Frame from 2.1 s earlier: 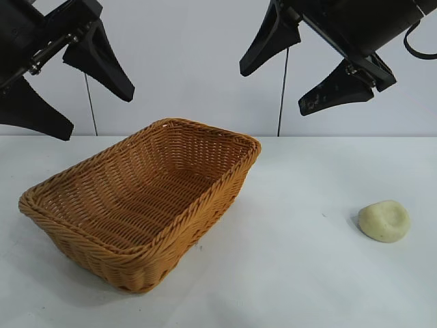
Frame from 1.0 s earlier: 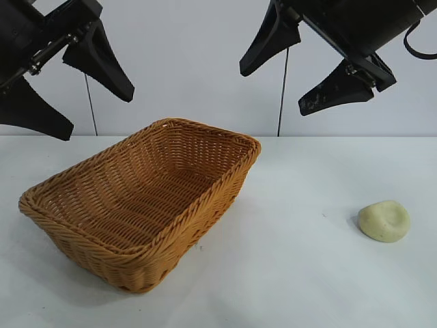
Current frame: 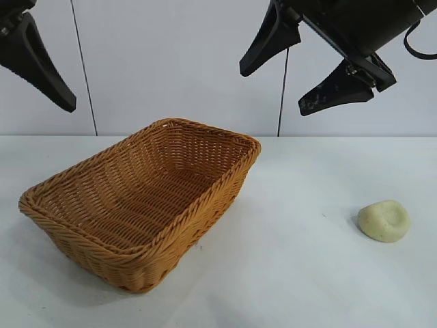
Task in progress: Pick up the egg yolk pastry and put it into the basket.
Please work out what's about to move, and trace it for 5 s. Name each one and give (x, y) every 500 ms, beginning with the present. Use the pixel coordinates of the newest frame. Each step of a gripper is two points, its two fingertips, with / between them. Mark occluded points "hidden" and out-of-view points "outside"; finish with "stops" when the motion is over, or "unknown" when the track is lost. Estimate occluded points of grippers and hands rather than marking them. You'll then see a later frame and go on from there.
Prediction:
wicker basket: (141, 202) (141, 202) (141, 202) (141, 202) (141, 202) (144, 202) (159, 206) (173, 186) (179, 197) (181, 207) (182, 208)
left gripper: (73, 109)/(7, 148) (70, 138)/(4, 185) (66, 166)/(1, 221) (88, 185)/(14, 247) (110, 205)/(49, 265) (106, 217)/(54, 268) (79, 230)/(56, 250) (80, 194)/(59, 195) (93, 193)/(70, 187) (102, 202)/(72, 194) (100, 171)/(50, 168)

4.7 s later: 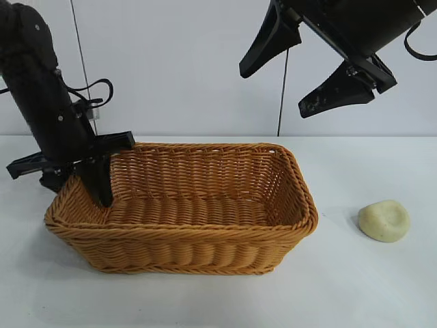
left gripper: (106, 206)/(66, 198) (97, 151)/(41, 151) (52, 123)/(15, 127) (6, 124)/(0, 127) outside outside outside outside outside outside outside
right gripper: (242, 74)/(302, 114) (242, 75)/(302, 115) (242, 75)/(302, 115) (242, 75)/(302, 115) (242, 75)/(302, 115) (242, 75)/(302, 115) (242, 75)/(302, 115) (244, 76)/(303, 115) (315, 120)/(376, 141) (369, 173)/(434, 180) (370, 205)/(418, 206)

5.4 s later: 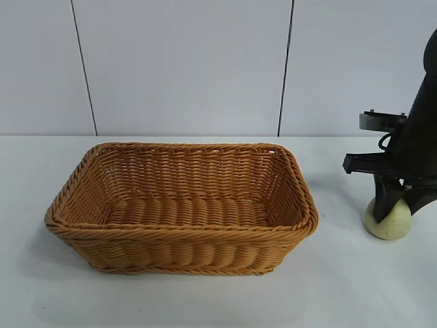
pale yellow egg yolk pastry: (388, 218) (396, 122) (286, 114) (191, 159) (194, 214) stops
right gripper: (378, 221)/(406, 216) (384, 127)/(413, 119) (274, 120)/(302, 107) (182, 166)/(207, 153) (171, 209)/(213, 204) (220, 160)/(270, 154) (270, 111)/(328, 103) (358, 100)/(419, 103) (371, 107)/(436, 111) outside outside

